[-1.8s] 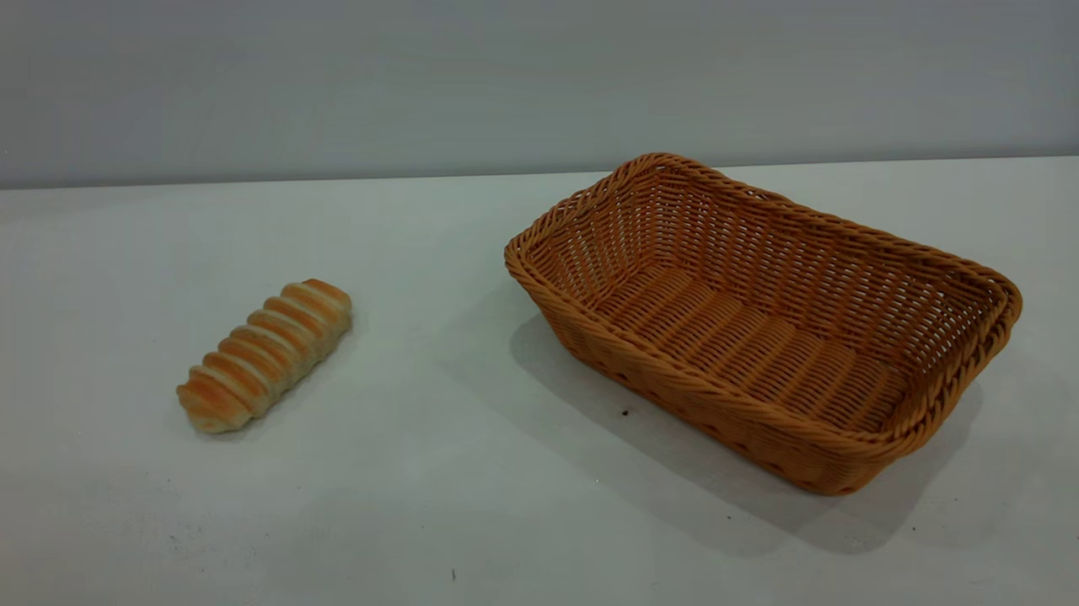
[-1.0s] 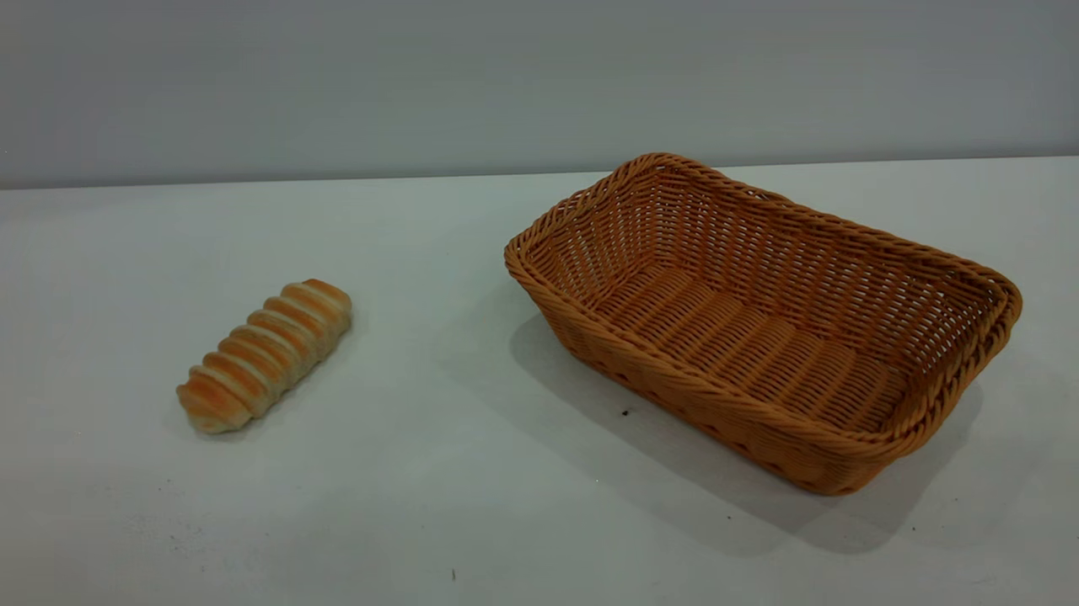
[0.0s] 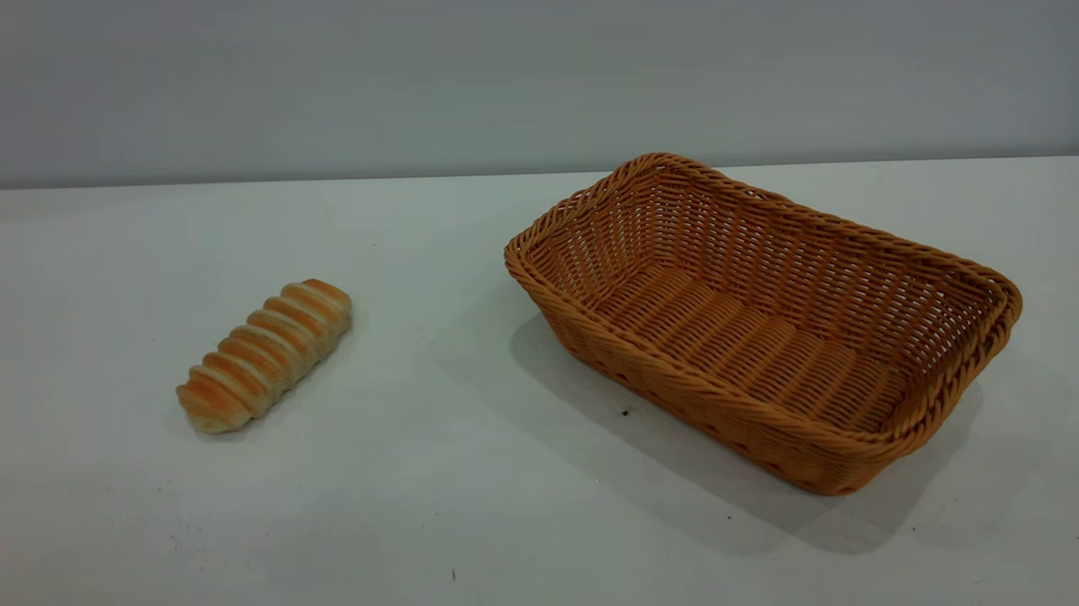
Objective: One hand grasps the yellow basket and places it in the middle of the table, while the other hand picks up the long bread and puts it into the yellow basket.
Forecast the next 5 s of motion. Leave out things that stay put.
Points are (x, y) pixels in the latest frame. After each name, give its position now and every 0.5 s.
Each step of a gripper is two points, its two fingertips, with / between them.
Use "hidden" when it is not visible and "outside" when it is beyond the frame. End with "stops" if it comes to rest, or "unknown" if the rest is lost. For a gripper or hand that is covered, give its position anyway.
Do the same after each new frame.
yellow-brown wicker basket: (762, 328) (762, 328) (762, 328) (762, 328) (762, 328) (745, 329) (617, 342) (550, 381) (545, 396) stops
right gripper: outside outside outside outside (947, 360)/(1017, 392) (924, 375)/(972, 382) (802, 355)/(847, 350) (738, 351)/(799, 355) (867, 259)/(932, 273) outside outside

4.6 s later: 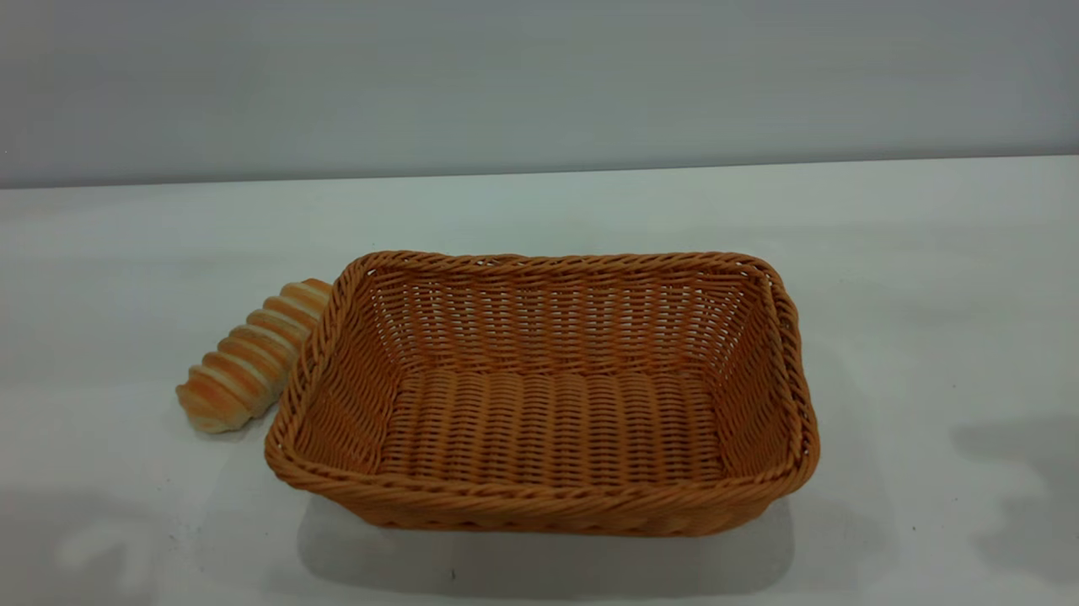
long ridged bread: (265, 355) (250, 343) (236, 330) (209, 234) (394, 259) (451, 407) (457, 426) stops
left gripper: outside outside outside (162, 252)/(196, 207) (334, 274)/(370, 231) (334, 293)/(356, 265) outside outside outside outside outside

